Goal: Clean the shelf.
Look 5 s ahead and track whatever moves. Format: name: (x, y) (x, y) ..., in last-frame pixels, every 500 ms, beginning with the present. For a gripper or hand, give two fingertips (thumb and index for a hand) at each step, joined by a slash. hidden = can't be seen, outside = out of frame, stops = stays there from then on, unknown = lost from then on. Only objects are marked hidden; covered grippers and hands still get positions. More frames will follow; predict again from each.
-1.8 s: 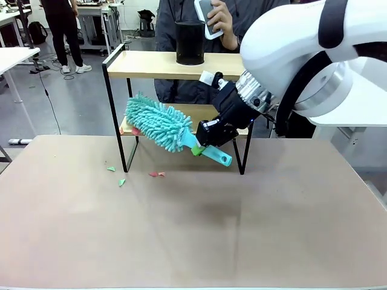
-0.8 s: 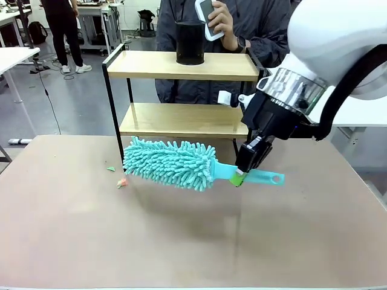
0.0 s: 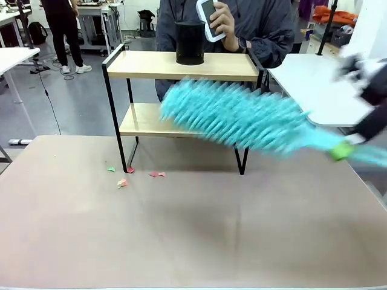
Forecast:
turquoise microfiber duster: (260, 123) (366, 29) (357, 81) (348, 132) (349, 129) (346, 102) (343, 76) (326, 112) (299, 191) (273, 201) (246, 211)
white digital clock: (212, 19) (214, 19) (213, 45) (212, 71) (207, 108) stops
hand on the right: (218, 8)/(214, 5) (221, 8)/(216, 4) (214, 34)/(213, 37) (207, 60)/(209, 70) (206, 95)/(206, 105) (225, 109)/(226, 118) (244, 123)/(245, 131) (245, 119)/(246, 127) (233, 105)/(235, 112) (240, 115)/(241, 123) (247, 124)/(248, 133)
robot's left gripper: outside outside outside outside outside outside outside outside/(28, 102) (17, 109)/(45, 133) (109, 133)/(111, 151) (155, 176)/(150, 187)
robot's right gripper: (325, 161)/(326, 159) outside outside (384, 166)/(386, 162) outside outside outside outside outside outside (333, 213)/(338, 213)

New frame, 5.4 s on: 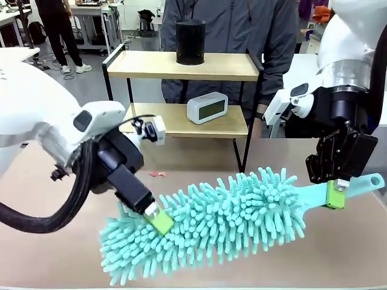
turquoise microfiber duster: (225, 219) (227, 220) (228, 220) (227, 220) (225, 218) (160, 152) (51, 50) (17, 44) (38, 91) (44, 99) (45, 95)
robot's left gripper: (170, 229)/(169, 231) (169, 260)/(172, 259) (171, 260)/(173, 260) (172, 261)/(173, 261) (169, 258)/(170, 258) (114, 198)/(118, 200) outside/(6, 66) (8, 62)/(11, 69) (49, 103)/(51, 109) stops
robot's right gripper: (329, 209)/(334, 209) (331, 209)/(336, 208) (331, 209)/(336, 208) (331, 209)/(336, 208) (322, 203)/(347, 197) (361, 161)/outside outside outside outside stops

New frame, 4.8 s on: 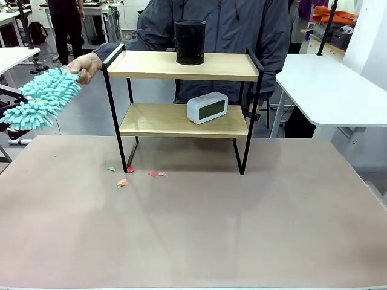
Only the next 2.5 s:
turquoise microfiber duster: (44, 98) (48, 90) (53, 81) (72, 69) (112, 52) (143, 37)
hand on the left: (67, 69)/(74, 80) (74, 68)/(80, 78) (80, 66)/(85, 75) (96, 67)/(100, 75) (125, 72)/(129, 80) (148, 76)/(152, 83)
hand on the right: (247, 130)/(248, 139) (245, 126)/(246, 136) (244, 123)/(245, 132) (241, 118)/(242, 128) (236, 112)/(237, 120) (232, 107)/(233, 115)
robot's left gripper: (49, 103)/(51, 109) (46, 98)/(51, 114) (43, 92)/(51, 114) (37, 81)/(53, 119) (76, 111)/(85, 148) (109, 136)/(111, 168)
robot's right gripper: outside outside outside outside (324, 143)/(354, 116) (256, 151)/(269, 126)

